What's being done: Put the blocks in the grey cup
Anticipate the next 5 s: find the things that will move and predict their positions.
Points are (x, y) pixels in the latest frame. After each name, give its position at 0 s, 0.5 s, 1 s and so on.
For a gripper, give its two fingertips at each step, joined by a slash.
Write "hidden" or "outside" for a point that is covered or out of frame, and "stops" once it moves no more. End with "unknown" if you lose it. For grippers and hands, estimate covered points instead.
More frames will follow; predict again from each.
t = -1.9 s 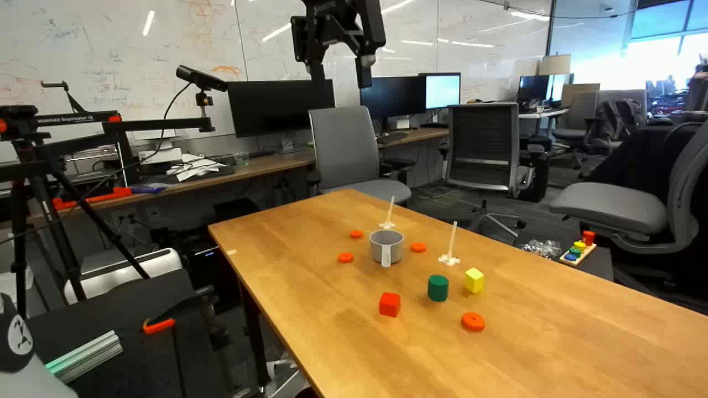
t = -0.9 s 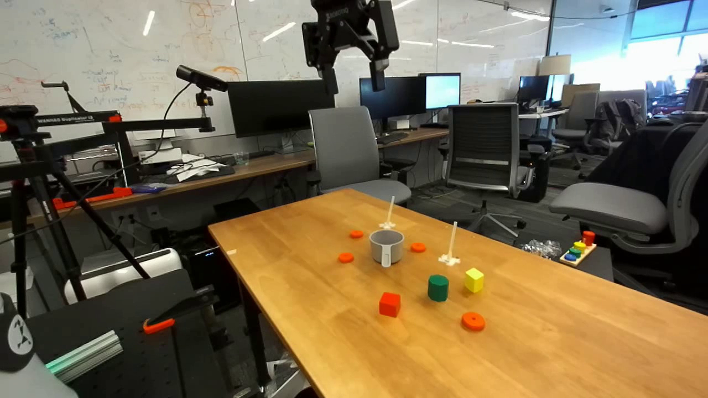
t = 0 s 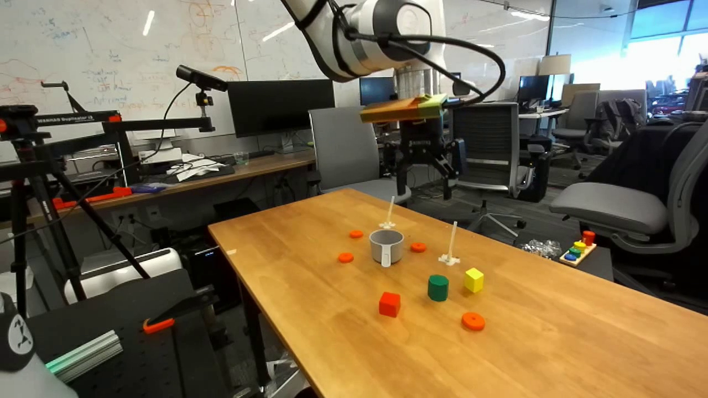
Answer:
green cylinder block: (438, 287) (438, 287) (438, 287) (438, 287) (438, 287) (437, 287) (435, 282) (434, 258) (412, 195) (389, 185) (380, 209)
gripper: (447, 200)/(404, 196) (454, 238)/(413, 232) (460, 256)/(420, 248) (460, 269)/(420, 259) (463, 280)/(421, 269) (452, 293)/(415, 282) (442, 292)/(423, 287) (449, 265)/(431, 261) (433, 179)/(416, 179) (391, 189)/(375, 188) (389, 212)/(374, 212)

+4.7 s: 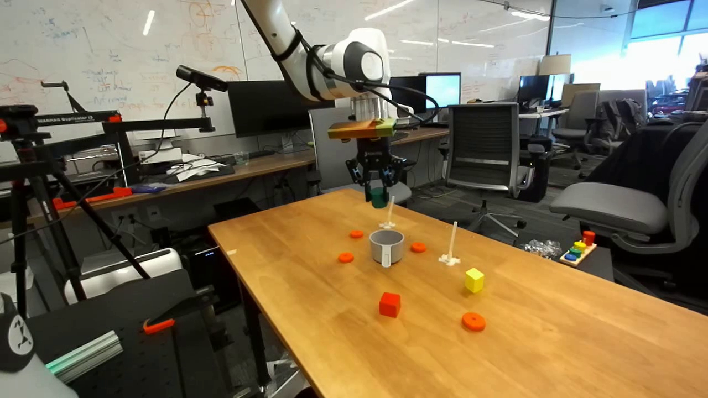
green cylinder block: (378, 198) (382, 219) (385, 240) stops
gripper: (386, 201)/(371, 201) (392, 220)/(377, 219) (397, 221)/(372, 220) (438, 221)/(401, 220) (480, 232)/(437, 225) (493, 231)/(456, 218) (485, 231)/(448, 219) (493, 242)/(458, 227) (500, 278)/(466, 260) (496, 286)/(464, 269) (482, 285)/(467, 276)

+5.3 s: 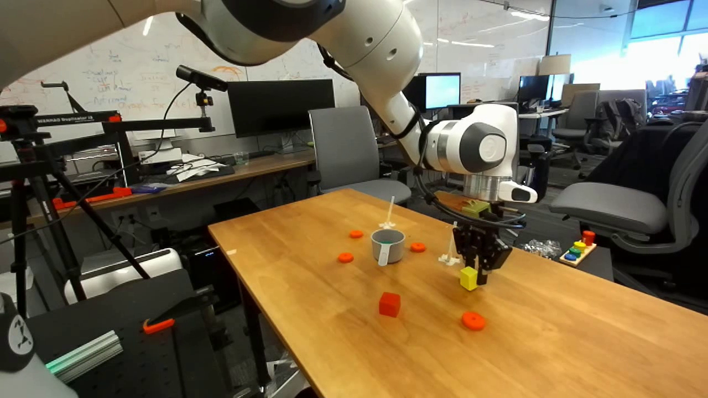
yellow cube block: (469, 277) (450, 259) (431, 241) (412, 224) (397, 230) (389, 235) (388, 237) (388, 237) (388, 237) (388, 237) hidden
gripper: (482, 285)/(470, 279) (480, 280)/(468, 274) (456, 248)/(445, 243) (422, 227)/(412, 223) (405, 234)/(396, 231) (398, 233)/(388, 231) (410, 232)/(386, 226) (461, 251)/(425, 248) (472, 263)/(424, 263) (440, 273)/(391, 270) (421, 283)/(372, 281)

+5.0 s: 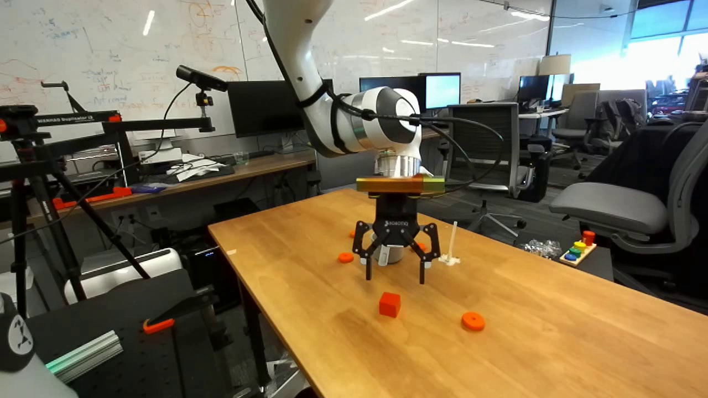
red cube block: (389, 304) (389, 304) (389, 304) (389, 304) (379, 298) (361, 275) (356, 251) (370, 231) (386, 216) (394, 207) (397, 204)
gripper: (421, 283)/(372, 281) (419, 287)/(370, 284) (404, 304)/(358, 300) (399, 312)/(366, 308) (393, 308)/(376, 307) (368, 281)/(352, 280) (362, 255)/(347, 256) (379, 236)/(364, 237) (398, 215)/(383, 217) (408, 205)/(394, 206) (406, 209)/(393, 209)

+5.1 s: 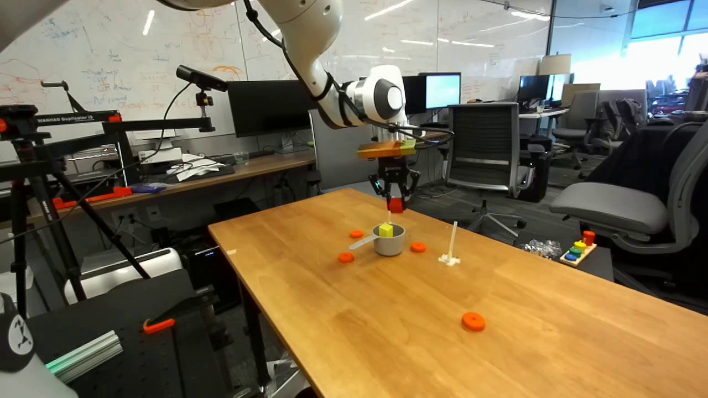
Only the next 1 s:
red cube block: (396, 206) (394, 210) (394, 222)
gripper: (404, 209)/(392, 210) (402, 215)/(389, 215) (405, 228)/(388, 227)

